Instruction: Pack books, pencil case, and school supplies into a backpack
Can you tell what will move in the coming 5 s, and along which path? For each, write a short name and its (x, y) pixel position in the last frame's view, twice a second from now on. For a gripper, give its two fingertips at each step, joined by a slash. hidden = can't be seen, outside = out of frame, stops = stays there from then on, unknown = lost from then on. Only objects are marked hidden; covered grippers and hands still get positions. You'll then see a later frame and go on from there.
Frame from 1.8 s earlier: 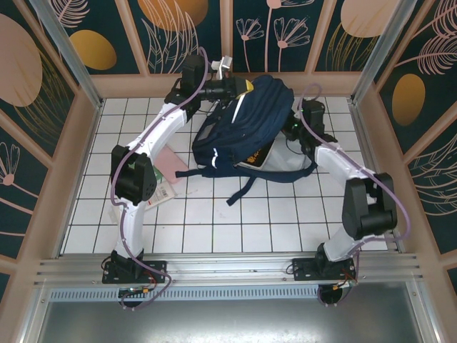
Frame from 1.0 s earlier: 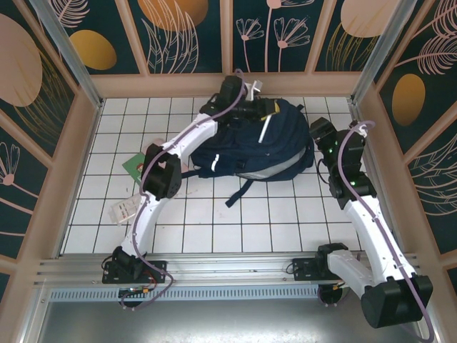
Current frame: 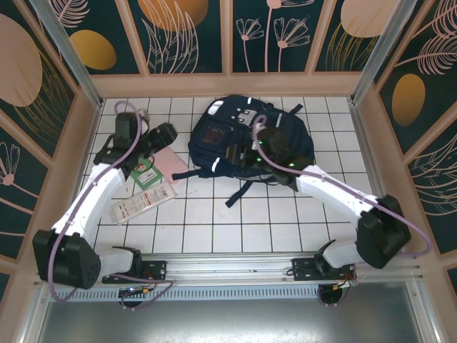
small green notebook: (143, 171) (143, 171) (143, 171) (143, 171) (143, 172) (146, 181) (148, 185) stops
long white stationery pack: (142, 202) (142, 202) (142, 202) (142, 202) (144, 204) (153, 213) (157, 217) stops
robot's left gripper: (160, 138)/(174, 128) (126, 189)/(137, 173) (125, 178)/(134, 163) (120, 144)/(130, 130) (132, 152)/(141, 139) (132, 169)/(141, 155) (121, 165)/(130, 150) (127, 168)/(136, 153) (131, 169)/(139, 154) stops
robot's right gripper: (229, 151)/(244, 151) (178, 177)/(191, 173) (173, 177)/(186, 173) (156, 181)/(169, 181) (153, 185)/(166, 185) (157, 185)/(172, 185) (162, 184)/(177, 185) (157, 190)/(172, 191) (153, 186)/(168, 187) (156, 191)/(171, 193) (151, 186)/(165, 188)

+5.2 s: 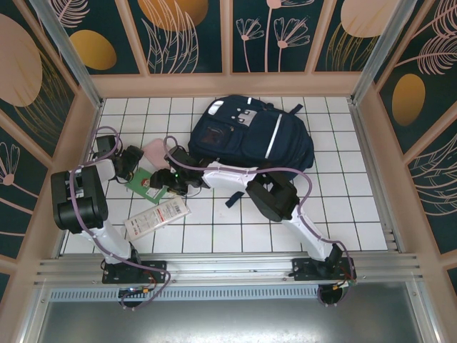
small green notebook: (146, 185) (147, 185) (147, 186) (147, 186) (146, 184) (146, 182) (146, 180) (145, 180) (145, 181) (148, 172) (155, 159)
robot's left gripper: (132, 167)/(140, 153) (132, 167)/(140, 153) (134, 167)/(141, 152) (135, 167)/(142, 152) (133, 165)/(140, 151) (134, 166)/(141, 152) (134, 166)/(141, 152) (135, 166)/(141, 152) (135, 166)/(141, 152) (118, 154)/(126, 138) (115, 139)/(123, 123)
robot's right gripper: (151, 186)/(166, 189) (154, 187)/(168, 194) (151, 188)/(166, 194) (151, 186)/(165, 193) (152, 183)/(163, 189) (146, 175)/(155, 180) (140, 169)/(150, 175) (137, 171)/(148, 178) (140, 175)/(147, 179) (149, 179)/(152, 181) (158, 158)/(161, 160)

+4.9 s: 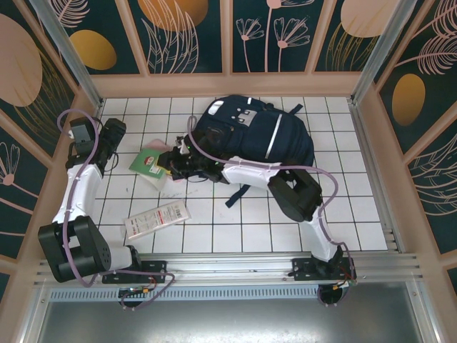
small green notebook: (151, 165) (172, 135) (177, 137) (180, 138) (179, 136) (178, 133) (177, 128) (176, 123) (175, 122) stops
robot's left gripper: (111, 140)/(119, 123) (145, 134)/(149, 118) (158, 134)/(159, 119) (164, 133)/(164, 121) (162, 128)/(162, 125) (158, 122)/(158, 119) (155, 115)/(155, 112) (155, 113)/(155, 110) (157, 111)/(156, 109) (155, 110)/(154, 107) (154, 108)/(154, 105)
robot's right gripper: (155, 163)/(157, 165) (177, 135)/(179, 138) (185, 137)/(187, 139) (184, 134)/(186, 137) (185, 135)/(189, 141) (196, 129)/(206, 140) (206, 131)/(221, 141) (190, 128)/(197, 141) (185, 128)/(187, 140) (182, 128)/(183, 139) (181, 129)/(181, 140)

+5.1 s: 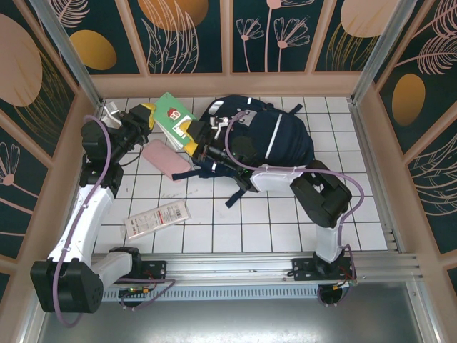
small green notebook: (174, 120) (174, 121) (176, 125) (197, 125) (296, 121) (335, 138) (332, 146) (328, 146) (327, 144) (326, 141) (292, 144)
robot's left gripper: (154, 108)/(154, 105) (154, 110)/(154, 107) (153, 116)/(154, 113) (152, 119)/(155, 112) (229, 109)/(241, 105) (271, 129)/(283, 126) (281, 134)/(289, 131) (279, 134)/(286, 133) (282, 129)/(282, 129) (257, 92)/(258, 92) (257, 94)/(257, 94)
robot's right gripper: (181, 128)/(181, 139) (181, 126)/(179, 134) (187, 129)/(187, 132) (196, 130)/(196, 132) (304, 123)/(306, 125) (335, 149)/(337, 151) (328, 153)/(330, 155) (325, 154)/(328, 156) (324, 154)/(326, 156) (323, 146)/(326, 148) (295, 144)/(297, 146)

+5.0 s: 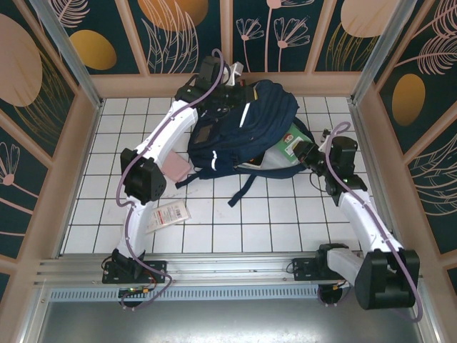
small green notebook: (292, 144) (280, 137) hidden hidden hidden hidden hidden hidden hidden hidden hidden
robot's left gripper: (257, 94)/(257, 94) (256, 94)/(257, 94) (256, 93)/(256, 92) (254, 91)/(254, 91) (253, 95)/(253, 94) (261, 114)/(268, 111) (188, 124)/(199, 115) (140, 200)/(155, 184) (133, 206)/(146, 189) (135, 208)/(148, 191) (137, 209)/(149, 191)
robot's right gripper: (294, 144)/(296, 146) (280, 138)/(281, 139) (241, 133)/(242, 134) (244, 130)/(255, 138) (287, 132)/(301, 144) (291, 134)/(308, 142) (238, 155)/(253, 153) (180, 208)/(192, 200) (170, 234)/(181, 227) (164, 220)/(176, 213) (159, 203)/(173, 197)

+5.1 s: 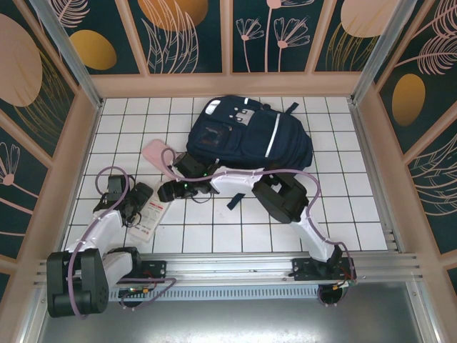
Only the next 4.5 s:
long white stationery pack: (152, 212) (176, 216) (180, 217) (181, 216) (181, 215) (214, 196) (269, 165) (324, 134) (340, 126) (334, 130)
robot's left gripper: (137, 209)/(149, 191) (165, 206)/(174, 192) (171, 209)/(178, 195) (171, 209)/(179, 195) (171, 209)/(179, 196) (170, 201)/(179, 187) (196, 135)/(212, 129) (257, 127)/(270, 124) (276, 130)/(284, 127) (279, 133)/(288, 129)
robot's right gripper: (160, 197)/(174, 192) (179, 188)/(193, 187) (188, 204)/(201, 206) (180, 205)/(191, 208) (179, 205)/(185, 208) (186, 206)/(186, 206) (239, 166)/(239, 167) (340, 120)/(340, 120) (340, 126)/(340, 126) (332, 129)/(332, 129)

